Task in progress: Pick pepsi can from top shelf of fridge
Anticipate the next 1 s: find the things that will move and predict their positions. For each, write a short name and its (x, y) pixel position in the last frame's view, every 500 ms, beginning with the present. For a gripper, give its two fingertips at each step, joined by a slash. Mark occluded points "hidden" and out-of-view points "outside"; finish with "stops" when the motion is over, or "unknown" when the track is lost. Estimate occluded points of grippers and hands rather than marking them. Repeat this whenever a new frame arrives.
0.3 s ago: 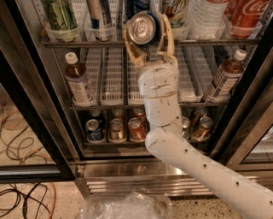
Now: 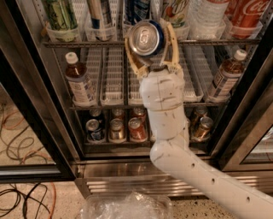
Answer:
blue Pepsi can: (147, 38) (153, 72) (159, 116)
robot gripper with yellow fingers: (129, 32)/(163, 20) (134, 64)/(167, 53) (141, 108)/(171, 95)

